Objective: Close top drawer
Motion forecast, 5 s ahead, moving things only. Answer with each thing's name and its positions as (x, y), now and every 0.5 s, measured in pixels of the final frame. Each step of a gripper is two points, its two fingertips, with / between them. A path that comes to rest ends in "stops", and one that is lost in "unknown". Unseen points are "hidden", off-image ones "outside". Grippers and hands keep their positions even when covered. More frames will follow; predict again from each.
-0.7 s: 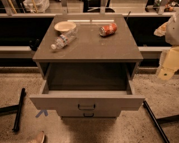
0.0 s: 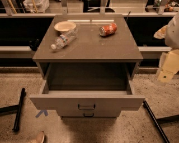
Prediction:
gray drawer with black handle: (88, 86) (88, 86) (88, 86) (88, 86) (87, 85) (87, 82) (87, 80) (87, 79) (87, 77) (87, 75) (87, 73)
robot gripper with yellow fingers: (155, 36)/(159, 84) (145, 64)/(149, 102) (137, 94)/(140, 113) (130, 108)/(132, 118) (126, 112)/(128, 118) (124, 111)/(125, 116) (121, 110)/(122, 115) (122, 103)/(123, 107) (122, 96)/(123, 100) (122, 90)/(123, 94) (120, 84)/(121, 88)

